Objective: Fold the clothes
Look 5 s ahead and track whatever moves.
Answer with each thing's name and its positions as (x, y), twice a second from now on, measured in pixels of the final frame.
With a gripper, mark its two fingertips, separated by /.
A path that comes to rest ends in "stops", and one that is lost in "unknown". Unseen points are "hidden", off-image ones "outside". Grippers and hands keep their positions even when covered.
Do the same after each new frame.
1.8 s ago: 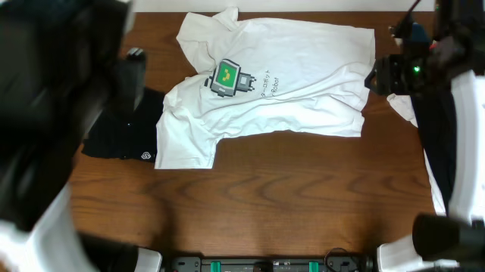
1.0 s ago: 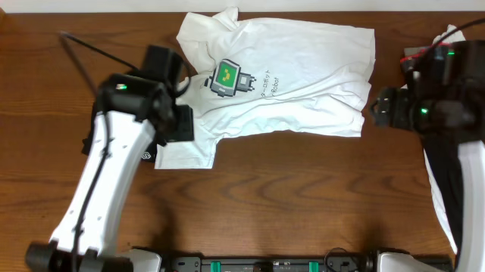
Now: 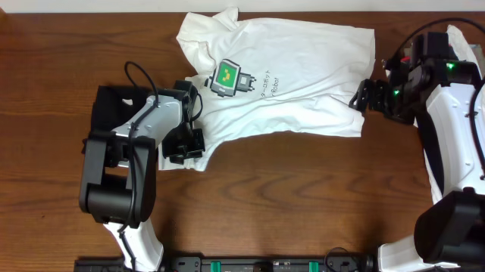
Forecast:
white T-shirt with robot print: (267, 84) (268, 90) (269, 93) (269, 93) (277, 105) (281, 115) (280, 119) (275, 122) stops
robot's left gripper: (188, 161)/(198, 160) (192, 180)/(193, 180) (192, 173)/(193, 173) (193, 172)/(194, 172) (191, 180)/(192, 180) (193, 193)/(194, 193) (184, 184)/(198, 184) (180, 148)/(191, 147) (195, 106)/(207, 108) (197, 96)/(213, 100) (198, 110)/(199, 110)
robot's right gripper: (351, 104)/(382, 114) (353, 111)/(380, 121) (338, 135)/(359, 145) (349, 141)/(351, 142) (379, 156)/(379, 156) (395, 163)/(395, 164) (382, 146)/(396, 153) (378, 141)/(390, 147) (362, 120)/(373, 125) (348, 125)/(358, 130) (348, 121)/(359, 127)

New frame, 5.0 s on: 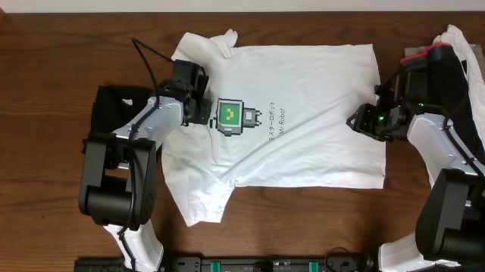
white T-shirt with robot print: (274, 122) (270, 122) (271, 122) (292, 126) (292, 126) (292, 126) (292, 126) (291, 126) (288, 125) stops
robot's left gripper: (198, 110)/(199, 110) (176, 114)/(176, 114) (164, 114)/(183, 114) (163, 112)/(183, 112) (186, 74)/(204, 75) (196, 82)/(208, 83) (200, 86)/(201, 86) (179, 87)/(180, 87) (150, 83)/(161, 82) (186, 98)/(187, 98) (185, 120)/(186, 120)
robot's right gripper: (348, 121)/(359, 127) (346, 115)/(356, 120) (363, 119)/(368, 121) (383, 113)/(393, 119) (362, 90)/(374, 94) (351, 90)/(363, 94) (353, 94)/(365, 99) (349, 111)/(358, 115) stops

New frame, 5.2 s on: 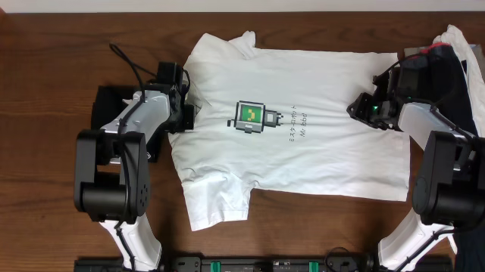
robot's left gripper: (179, 126)/(180, 126) (162, 131)/(166, 131) (183, 84)/(188, 84) (205, 89)/(207, 89) (195, 87)/(199, 88) (195, 88)/(198, 88) (176, 69)/(193, 69) (133, 112)/(178, 112) (157, 190)/(187, 178) (178, 226)/(200, 212) (189, 225)/(199, 217)
robot's right gripper: (349, 110)/(357, 114) (348, 109)/(357, 114) (352, 100)/(357, 102) (341, 102)/(346, 104) (357, 96)/(362, 98) (384, 105)/(389, 108) (403, 100)/(415, 107) (411, 109)/(429, 120) (394, 136)/(413, 149) (395, 134)/(415, 147) (396, 133)/(416, 145)

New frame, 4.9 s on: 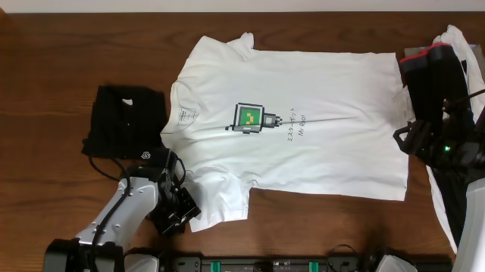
robot's left gripper: (187, 227)/(200, 217) (197, 225)/(206, 219) (200, 226)/(201, 226) (196, 186)/(196, 186) (188, 151)/(189, 151) (187, 151)/(188, 151) (187, 151)/(188, 151) (187, 151)/(188, 151) (187, 151)/(188, 151) (186, 151)/(186, 150) (184, 155)/(185, 155)
robot's right gripper: (396, 133)/(416, 145) (396, 132)/(417, 144) (397, 133)/(417, 145) (391, 147)/(410, 160) (374, 167)/(392, 180) (368, 186)/(386, 201) (381, 189)/(401, 206) (386, 189)/(403, 206) (389, 195)/(402, 208) (393, 192)/(400, 200) (393, 203)/(393, 203)

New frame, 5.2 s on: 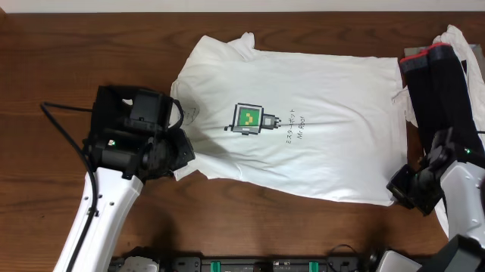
white T-shirt with robot print: (288, 122) (287, 116) (286, 109) (286, 104) stops
robot's left gripper: (183, 154)/(184, 154) (174, 132)/(174, 132) (179, 113)/(180, 113) (186, 98)/(187, 98) (188, 94)/(189, 94) (177, 90)/(195, 88) (168, 122)/(191, 119) (190, 127)/(206, 125) (212, 133)/(229, 135) (214, 129)/(227, 132) (221, 131)/(221, 131)
robot's right gripper: (395, 198)/(395, 198) (397, 167)/(397, 167) (398, 146)/(398, 146) (397, 133)/(397, 133) (400, 124)/(400, 124) (396, 119)/(401, 126) (384, 120)/(391, 129) (368, 134)/(378, 142) (363, 135)/(374, 142) stops

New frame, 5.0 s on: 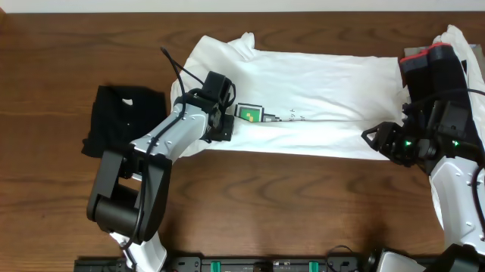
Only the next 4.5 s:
robot's left gripper: (221, 131)/(221, 131) (224, 114)/(225, 114) (221, 118)/(225, 119) (220, 120)/(225, 121) (219, 122)/(225, 123) (221, 128)/(222, 128) (226, 102)/(226, 102) (234, 80)/(235, 80) (230, 90)/(238, 92) (229, 91)/(243, 95)

